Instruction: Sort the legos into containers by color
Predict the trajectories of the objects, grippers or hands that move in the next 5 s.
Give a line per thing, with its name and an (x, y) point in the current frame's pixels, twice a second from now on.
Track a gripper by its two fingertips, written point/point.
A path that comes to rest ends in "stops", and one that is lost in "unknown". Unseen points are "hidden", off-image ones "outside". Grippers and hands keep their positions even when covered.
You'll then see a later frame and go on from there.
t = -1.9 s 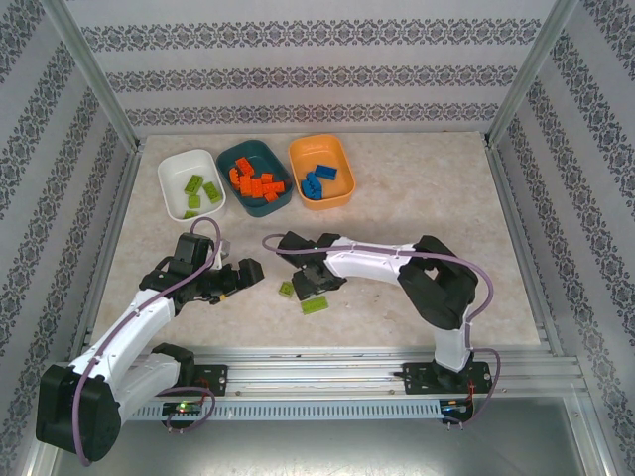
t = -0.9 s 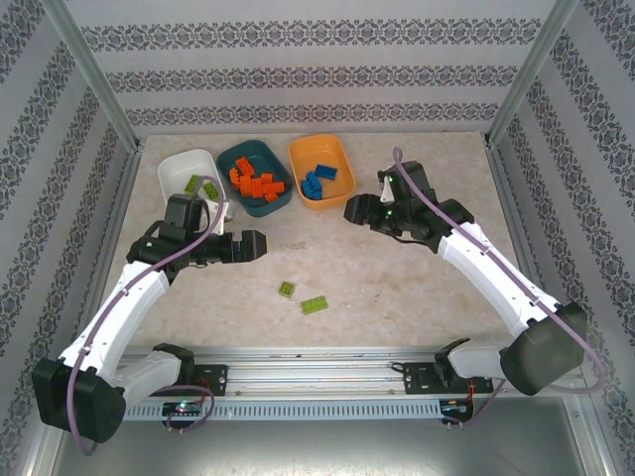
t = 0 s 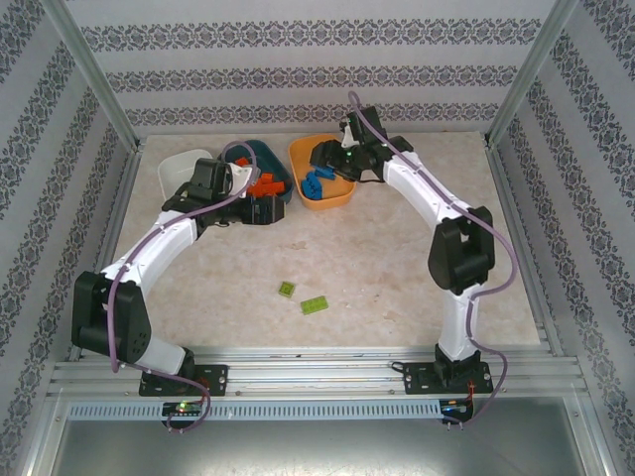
robot's left gripper: (257, 209)/(283, 210) (259, 212)/(284, 215) (257, 211)/(283, 214) (256, 210)/(282, 214) (275, 209)/(302, 217) (271, 254)/(301, 263) (264, 277)/(293, 285) (272, 287)/(296, 294) (278, 286)/(297, 293) (281, 290)/(293, 294) (269, 266)/(279, 267)
robot's right gripper: (314, 161)/(331, 170) (304, 148)/(319, 157) (300, 153)/(317, 164) (300, 154)/(319, 167) (322, 169)/(348, 181) (354, 233)/(382, 241) (356, 262)/(383, 270) (351, 266)/(379, 274) stops

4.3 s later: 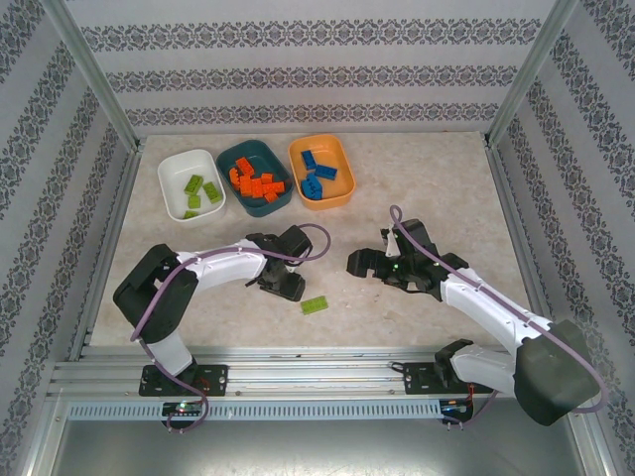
robot's left gripper: (279, 289)/(295, 295) (282, 287)/(291, 290) (221, 222)/(228, 217) (188, 184)/(194, 178) (171, 179)/(178, 174) (168, 187)/(182, 179) (183, 160)/(204, 148) (258, 179)/(286, 180) (282, 249)/(308, 268) (296, 280)/(319, 307) (307, 288)/(327, 317)
robot's right gripper: (350, 266)/(378, 274) (350, 265)/(378, 274) (348, 266)/(375, 274) (347, 270)/(374, 278) (345, 274)/(373, 283) (335, 276)/(363, 283) (339, 269)/(367, 275) (357, 264)/(385, 272) (368, 265)/(395, 276) (368, 269)/(394, 283) (368, 269)/(393, 283)

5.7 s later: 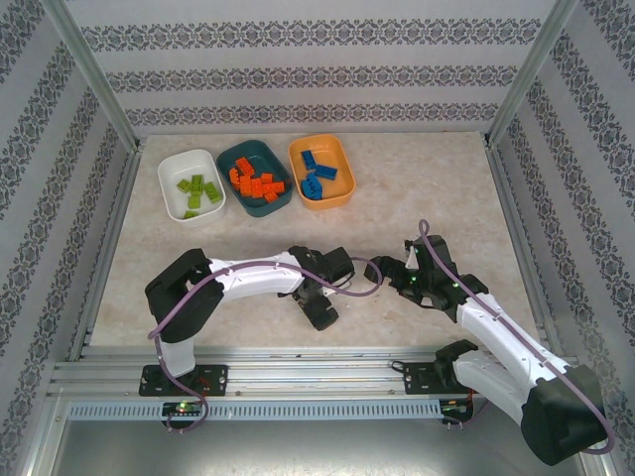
robot's left gripper: (304, 293)/(322, 320) (302, 292)/(318, 314) (303, 296)/(316, 314) (306, 299)/(314, 310) (306, 299)/(314, 309) (295, 269)/(305, 277) (285, 265)/(303, 273) (299, 286)/(315, 300) (297, 287)/(312, 301) (298, 289)/(308, 298) (294, 272)/(305, 280)

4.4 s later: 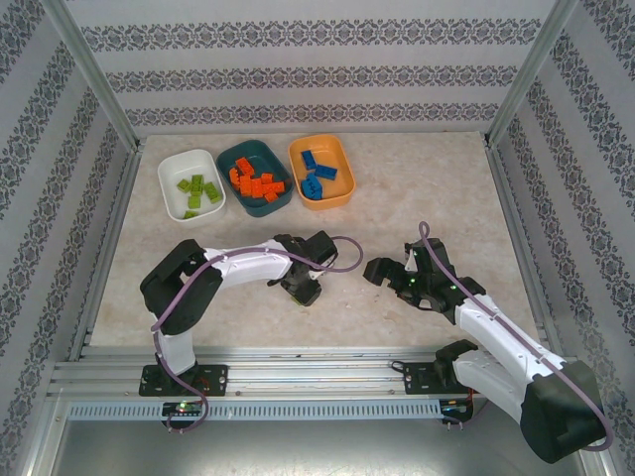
long green lego plate: (306, 295) (304, 293) (303, 292) (303, 292) (303, 292) (294, 278) (248, 211) (195, 183) stops
robot's left gripper: (298, 290)/(308, 298) (297, 284)/(307, 293) (280, 247)/(298, 255) (292, 285)/(310, 299) (301, 290)/(310, 298) (300, 285)/(309, 292) (249, 211)/(261, 216) (191, 177)/(203, 177) (184, 183)/(202, 181) (180, 182)/(201, 179) (177, 178)/(209, 167)
robot's right gripper: (367, 273)/(392, 287) (367, 273)/(392, 287) (366, 273)/(391, 288) (366, 274)/(390, 288) (366, 274)/(390, 288) (366, 273)/(390, 288) (365, 275)/(390, 290) (361, 276)/(386, 292) (359, 276)/(386, 293) (359, 275)/(386, 292) (369, 239)/(398, 247)

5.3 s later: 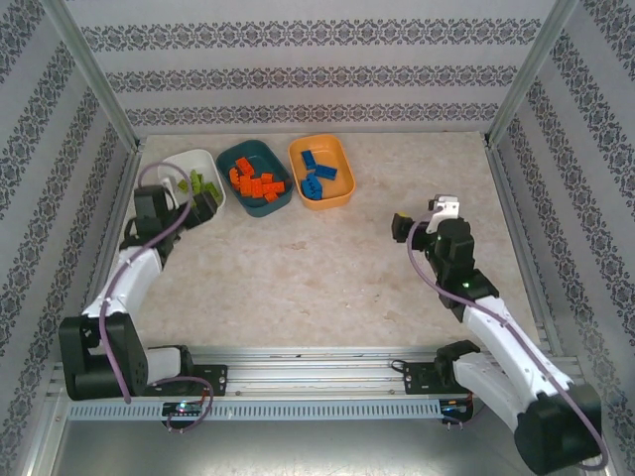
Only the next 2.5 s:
robot's left gripper: (180, 212)/(209, 199) (171, 223)/(204, 216) (183, 225)/(215, 223) (183, 226)/(216, 225) (186, 221)/(220, 220) (187, 220)/(221, 220)
robot's right gripper: (402, 213)/(438, 215) (416, 217)/(450, 220) (417, 213)/(451, 216) stops

